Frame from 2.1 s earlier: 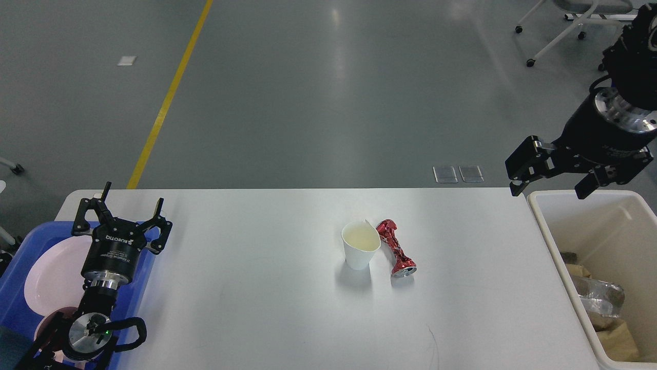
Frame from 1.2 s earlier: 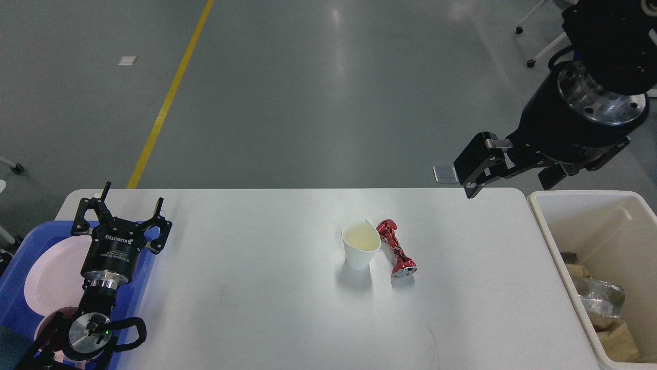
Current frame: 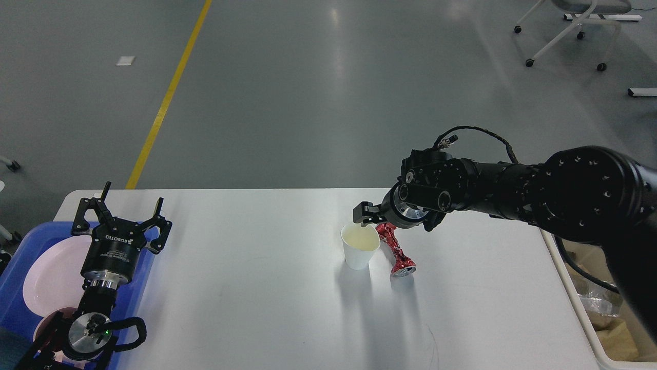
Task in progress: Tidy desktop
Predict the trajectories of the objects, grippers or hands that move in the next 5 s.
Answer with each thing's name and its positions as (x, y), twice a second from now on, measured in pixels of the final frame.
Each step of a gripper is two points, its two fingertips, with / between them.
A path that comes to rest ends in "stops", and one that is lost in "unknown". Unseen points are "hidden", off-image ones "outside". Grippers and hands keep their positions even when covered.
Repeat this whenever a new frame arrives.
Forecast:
white paper cup: (360, 246) (360, 246) (361, 246) (365, 241) (386, 228) (457, 203) (555, 193) (638, 242) (614, 283) (602, 302) hidden
robot's right gripper: (367, 225)/(406, 226) (369, 247)/(393, 247) (381, 254)/(381, 254) (375, 253)/(375, 253) (398, 238)/(398, 238) (476, 211)/(476, 211) (572, 200)/(572, 200) outside (648, 305)/(648, 305) (617, 317)/(623, 321) (611, 302)/(653, 333)

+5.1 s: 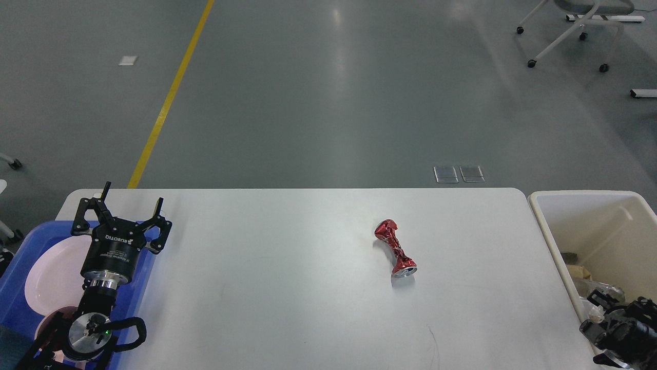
robot's right gripper: (611, 301)/(653, 332) (609, 273)/(655, 299) (552, 204)/(607, 206) (485, 191)/(548, 181) (488, 175)/(559, 173) (479, 186)/(544, 185) (434, 225)/(478, 221) (405, 250)/(444, 248) (394, 266)/(431, 263) (413, 267)/(413, 267) (413, 268)/(413, 268)

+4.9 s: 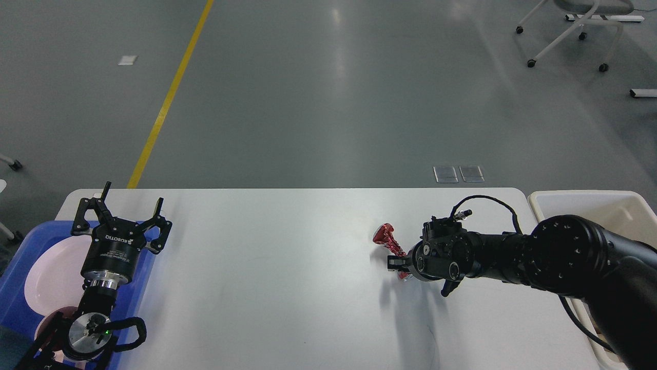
crushed red can: (396, 252) (429, 234) (488, 218) (590, 231) (634, 268) (622, 292) (621, 290) (592, 307) (591, 308) (591, 308) hidden
robot's right gripper: (413, 269)/(413, 269) (444, 258)/(444, 258) (492, 239)/(492, 239) (597, 252)/(597, 252) (645, 303)/(645, 303) (625, 320)/(625, 320) (614, 297)/(653, 331) (616, 280)/(653, 314) (576, 194)/(575, 233) (544, 158)/(513, 188) (560, 166)/(519, 186)

